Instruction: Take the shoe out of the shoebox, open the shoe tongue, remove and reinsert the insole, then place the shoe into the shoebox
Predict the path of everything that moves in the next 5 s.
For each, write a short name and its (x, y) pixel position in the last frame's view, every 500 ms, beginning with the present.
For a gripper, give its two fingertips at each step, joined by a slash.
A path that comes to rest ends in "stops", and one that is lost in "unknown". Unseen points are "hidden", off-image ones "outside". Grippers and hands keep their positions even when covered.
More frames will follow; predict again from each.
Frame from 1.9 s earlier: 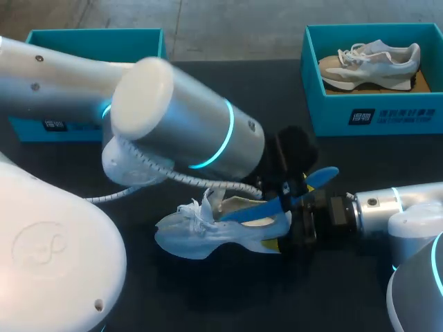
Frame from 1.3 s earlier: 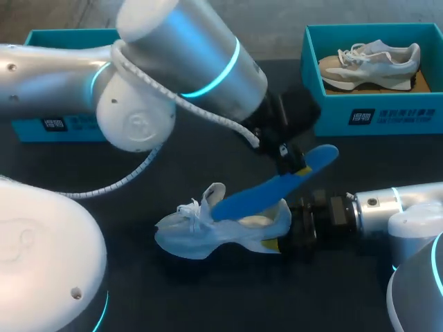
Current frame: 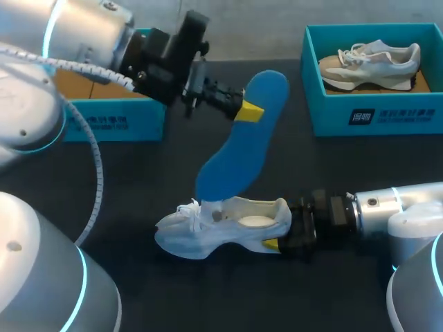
blue and black insole: (242, 141) (235, 149) (242, 145) (228, 136) (210, 148) (198, 145) (188, 138) stops
robot's left gripper: (261, 113)/(261, 115) (251, 121)/(251, 123) (249, 107)/(249, 108) (229, 96)/(228, 96) (209, 102)/(209, 103) (192, 97)/(191, 97) (187, 91)/(186, 92) stops
robot's right gripper: (262, 242)/(260, 215) (262, 242)/(260, 215) (262, 242)/(260, 215) (262, 242)/(260, 215) (262, 242)/(260, 215) (262, 242)/(260, 215) (262, 242)/(260, 215) (262, 242)/(261, 215) (267, 247)/(266, 215) (278, 245)/(277, 213) (293, 241)/(291, 209)

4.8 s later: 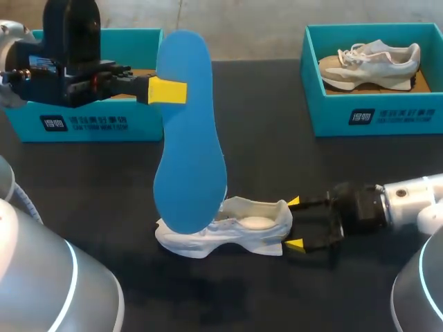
robot's right gripper: (287, 243)/(286, 211) (298, 233)/(297, 201) (300, 223)/(298, 189) (288, 215)/(283, 182) (269, 212)/(264, 179) (263, 216)/(260, 183) (261, 218)/(257, 185) (258, 210)/(253, 177) (254, 215)/(250, 183) (251, 221)/(248, 190) (247, 217)/(246, 204)

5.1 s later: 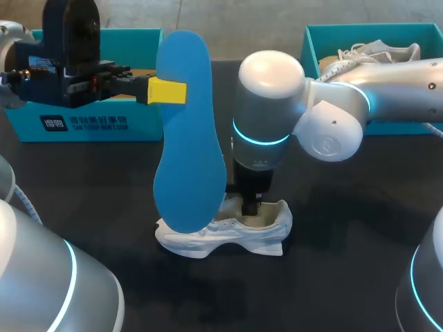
white sneaker: (223, 228) (222, 228) (229, 216) (233, 211) (236, 205) (241, 203) (242, 204) stops
robot's right gripper: (247, 216)/(246, 207) (245, 212)/(245, 211) (250, 209)/(251, 208) (252, 210)/(253, 209) (255, 210)/(256, 209) (256, 214)/(257, 214) (257, 217)/(258, 217) (256, 221)/(257, 221) (256, 220)/(257, 220) (255, 222)/(257, 222) (247, 220)/(264, 220)

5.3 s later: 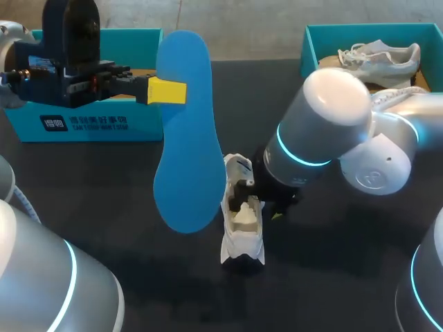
blue and black insole: (188, 137) (188, 137) (188, 137) (188, 137) (188, 137) (188, 137) (188, 137) (189, 136) (184, 102) (183, 78) (190, 72)
robot's left gripper: (186, 92)/(186, 92) (186, 92)/(186, 92) (186, 92)/(186, 92) (186, 92)/(186, 92) (186, 92)/(185, 92) (186, 92)/(185, 92) (186, 92)/(185, 92) (187, 93)/(187, 93) (178, 69)/(177, 71) (176, 56)/(175, 58) (183, 53)/(183, 56)
robot's right gripper: (235, 214)/(268, 215) (245, 204)/(279, 207) (267, 191)/(295, 197) (280, 189)/(302, 198) (287, 172)/(299, 188) (293, 162)/(304, 181) (297, 159)/(305, 181) stops

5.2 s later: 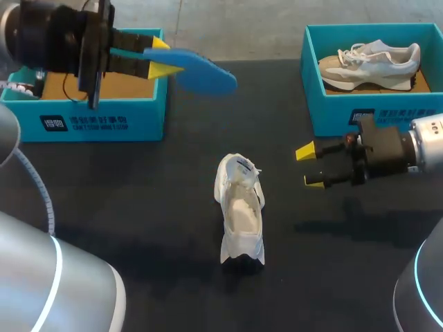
blue and black insole: (193, 70) (191, 83) (190, 89) (187, 94) (185, 102) (187, 116) (189, 129) (195, 140) (205, 147) (208, 151) (210, 151)
robot's left gripper: (183, 64)/(182, 67) (179, 77)/(179, 80) (180, 83)/(180, 86) (177, 102)/(176, 105) (180, 113)/(180, 115) (183, 142)/(183, 144) (182, 146)/(182, 147) (192, 168)/(192, 168) (202, 175)/(201, 175) (205, 177)/(205, 177) (207, 174)/(207, 175)
robot's right gripper: (297, 158)/(304, 180) (297, 158)/(305, 180) (297, 158)/(305, 180) (297, 158)/(305, 180) (297, 158)/(305, 180) (297, 158)/(305, 180) (297, 158)/(305, 180) (297, 158)/(305, 180) (297, 158)/(304, 180) (297, 158)/(304, 180) (289, 148)/(297, 170)

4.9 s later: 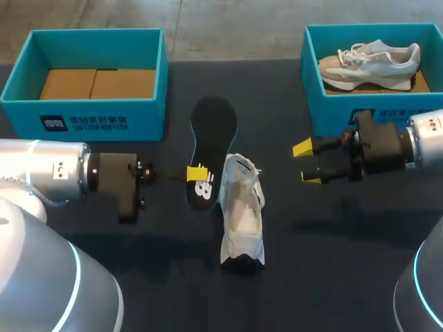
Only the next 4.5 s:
robot's right gripper: (293, 153)/(301, 175) (271, 137)/(279, 158) (251, 129)/(262, 151) (247, 127)/(257, 150) (227, 120)/(238, 142) (221, 124)/(230, 143) (218, 131)/(224, 144) (214, 134)/(218, 145) (212, 133)/(215, 140) (216, 131)/(218, 139)

